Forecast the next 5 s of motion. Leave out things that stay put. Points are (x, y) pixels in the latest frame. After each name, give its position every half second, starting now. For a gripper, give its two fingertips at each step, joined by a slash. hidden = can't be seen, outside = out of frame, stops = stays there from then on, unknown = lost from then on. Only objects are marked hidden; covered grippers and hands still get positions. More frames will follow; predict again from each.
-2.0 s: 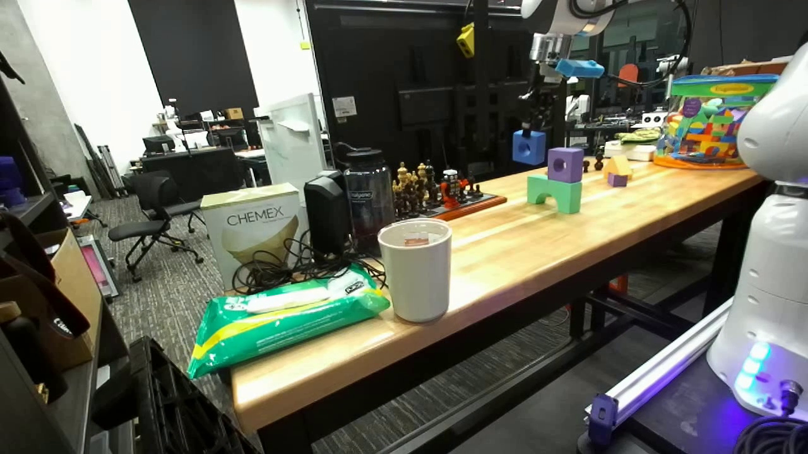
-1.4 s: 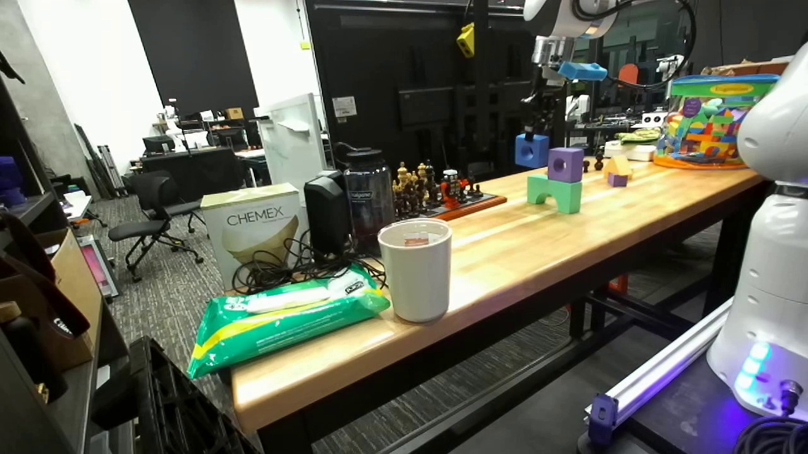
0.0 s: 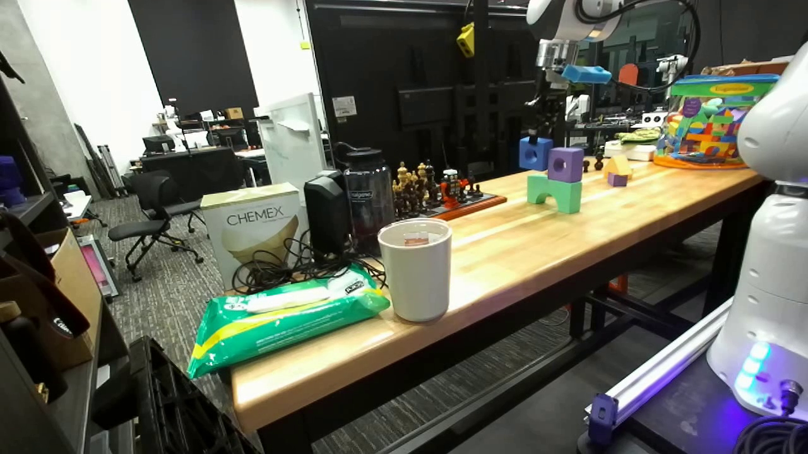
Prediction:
gripper: (542, 144)/(533, 145) (544, 146)/(535, 148) (545, 148)/(537, 149) (545, 149)/(537, 150) (546, 149)/(537, 150) (546, 150)/(537, 151) (546, 151)/(537, 152) (546, 151)/(537, 152) (549, 150)/(534, 152) (551, 144)/(530, 147) (552, 131)/(531, 133)

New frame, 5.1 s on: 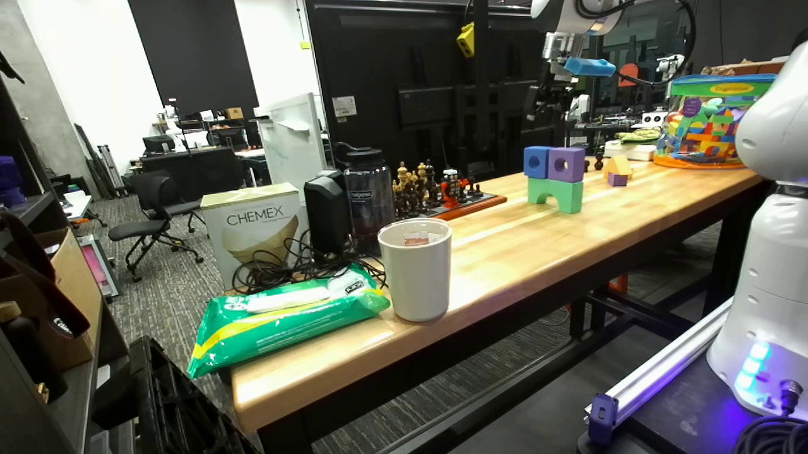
gripper: (554, 129)/(532, 131) (570, 120)/(547, 119) (584, 123)/(560, 123) (596, 123)/(572, 125) (611, 119)/(587, 123) (619, 124)/(595, 129) (622, 130)/(597, 135) (625, 144)/(598, 147) (628, 151)/(601, 154) (631, 154)/(603, 158) (631, 158)/(604, 161)

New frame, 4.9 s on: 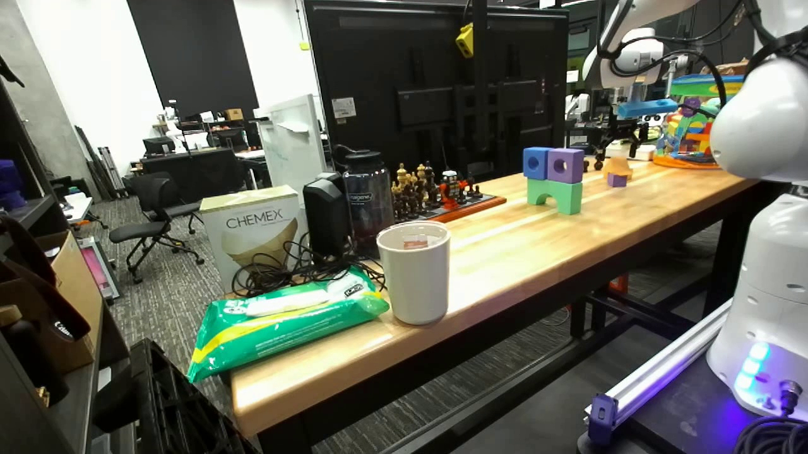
orange triangular foam block: (617, 168) (617, 168) (618, 166) (620, 158) (623, 142) (621, 135) (604, 140) (587, 141) (585, 134) (584, 127) (581, 122)
gripper: (632, 157)/(604, 161) (624, 163)/(611, 165) (624, 163)/(612, 164) (627, 153)/(615, 155) (631, 137)/(620, 140) (632, 130)/(621, 133) (610, 137)/(599, 139) (592, 140)/(581, 142) (592, 131)/(580, 134) (592, 122)/(580, 125) (589, 117)/(578, 120)

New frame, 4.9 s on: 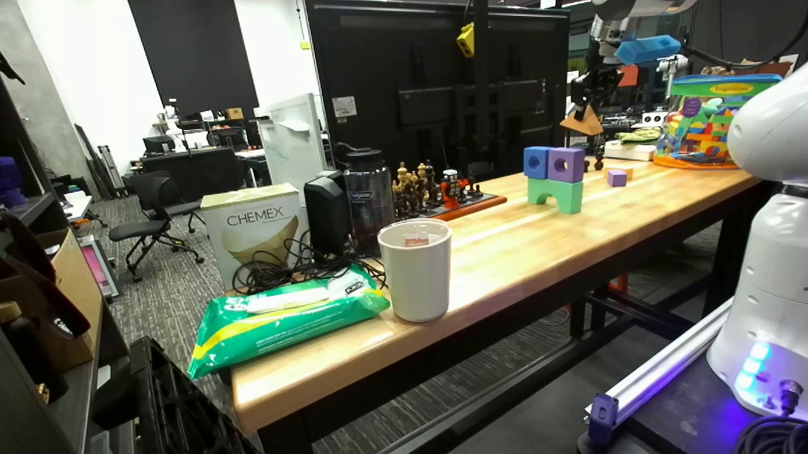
orange triangular foam block: (582, 122) (578, 121) (567, 122) (564, 123) (561, 126) (558, 131) (556, 133) (554, 135) stops
gripper: (590, 118)/(579, 121) (585, 117)/(574, 120) (574, 118)/(564, 122) (571, 121)/(561, 124) (568, 123)/(558, 126) (564, 127)/(555, 130) (562, 131)/(552, 135) (560, 132)/(550, 135) (560, 135)/(551, 138) (564, 132)/(547, 138) (567, 129)/(545, 136)

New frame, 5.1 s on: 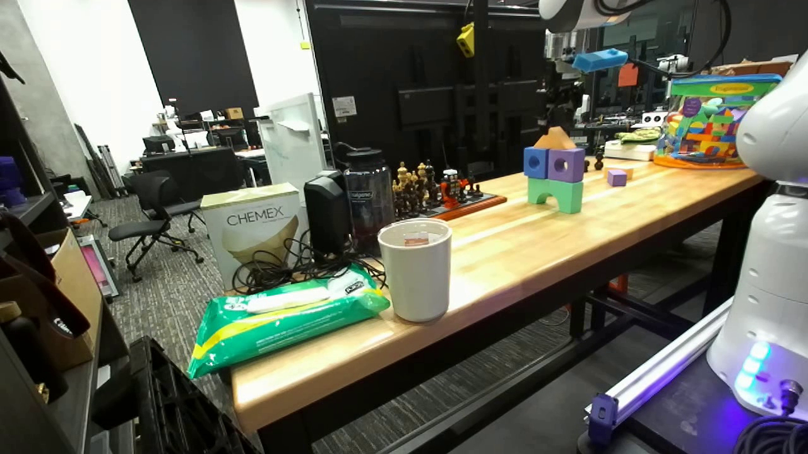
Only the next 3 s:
gripper: (567, 128)/(545, 135) (570, 122)/(548, 129) (578, 123)/(556, 130) (581, 123)/(559, 131) (578, 118)/(554, 126) (575, 102)/(549, 110) (574, 109)/(548, 117)

